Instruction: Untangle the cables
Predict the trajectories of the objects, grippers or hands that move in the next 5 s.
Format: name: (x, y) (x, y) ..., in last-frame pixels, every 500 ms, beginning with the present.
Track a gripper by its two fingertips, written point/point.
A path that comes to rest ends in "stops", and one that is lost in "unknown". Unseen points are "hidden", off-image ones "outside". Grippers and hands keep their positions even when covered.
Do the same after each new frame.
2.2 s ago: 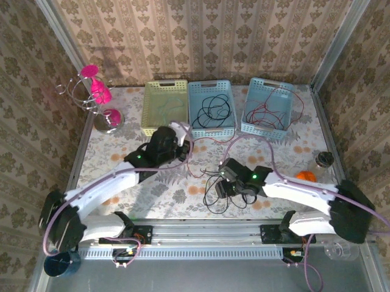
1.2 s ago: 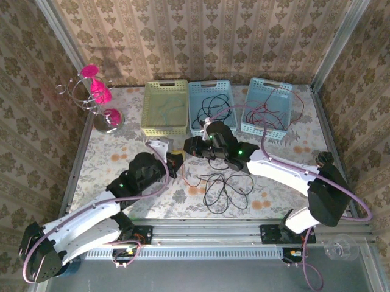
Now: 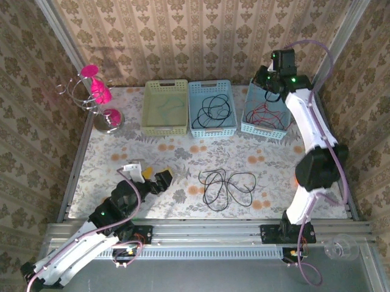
black cable: (228, 189) (228, 189) (228, 189) (228, 189) (228, 189) (225, 175) (213, 137) (202, 122) (204, 97) (209, 72) (206, 85)
black cable: (216, 190) (216, 190) (216, 190) (216, 190) (216, 190) (210, 181) (207, 155) (199, 146) (200, 126) (201, 103) (199, 116)
robot's left gripper: (152, 168)/(169, 169) (153, 169)/(169, 169) (164, 174)/(181, 173) (188, 172)/(206, 175) (172, 175)/(192, 175) (171, 172)/(191, 172) (164, 173)/(183, 173) (161, 175)/(180, 174) (156, 177)/(174, 176) (154, 180)/(171, 178) (165, 168)/(183, 172)
robot's right gripper: (257, 77)/(258, 77) (261, 92)/(271, 97) (233, 141)/(244, 142) (227, 176)/(237, 176) (220, 186)/(228, 185) (215, 155)/(215, 155) (216, 116)/(217, 116) (203, 89)/(204, 89) (203, 51)/(204, 50) (219, 29)/(219, 29) (204, 39)/(204, 39)

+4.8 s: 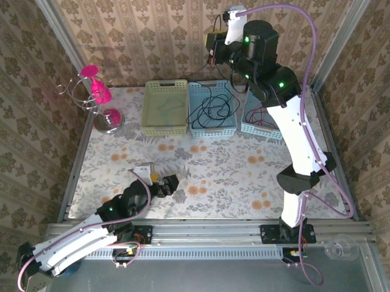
black cable: (212, 74) (197, 102) (185, 127) (201, 121) (223, 116) (235, 97) (246, 74) (243, 64) (222, 74) (203, 95) (203, 108)
black cable: (204, 106) (193, 130) (186, 156) (191, 165) (189, 176) (188, 181) (189, 183) stops
robot's left gripper: (157, 174)/(175, 174) (181, 148)/(200, 159) (183, 134)/(204, 149) (193, 142)/(194, 142) (177, 151)/(195, 162) (149, 150)/(171, 155) (145, 163)/(166, 165) (143, 162)/(163, 164) stops
robot's right gripper: (210, 33)/(210, 33) (201, 61)/(202, 61) (176, 102)/(177, 102) (205, 92)/(206, 92) (254, 71)/(255, 70) (257, 50)/(257, 50) (275, 31)/(276, 31) (265, 21)/(265, 21) (242, 19)/(243, 19) (217, 73)/(218, 73) (216, 105)/(228, 103)

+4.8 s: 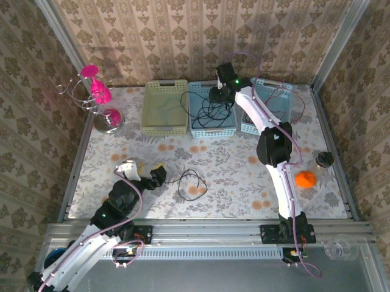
black cable: (190, 184) (190, 184) (190, 184) (190, 186) (198, 144) (208, 104) stops
robot's left gripper: (142, 163)/(161, 164) (139, 164)/(159, 161) (133, 175)/(153, 168) (134, 176)/(152, 168) (140, 178)/(157, 171) (150, 180)/(167, 174) (152, 171)/(172, 169) (150, 151)/(173, 155) (143, 147)/(165, 155) (120, 144)/(141, 146) (116, 135)/(138, 135)
robot's right gripper: (214, 97)/(224, 97) (206, 127)/(219, 122) (194, 182)/(204, 173) (202, 177)/(202, 176) (214, 134)/(214, 134) (219, 90)/(232, 89) (230, 131)/(245, 129) (237, 159)/(258, 159) (243, 148)/(265, 151) (243, 151)/(266, 150) (236, 153)/(258, 145)

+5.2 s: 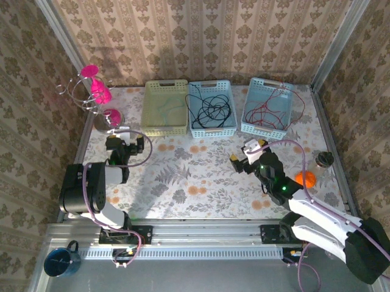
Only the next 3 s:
robot's right gripper: (236, 153)/(257, 142) (247, 141)/(269, 133) (259, 137)/(280, 135) (262, 131)/(283, 131) stops

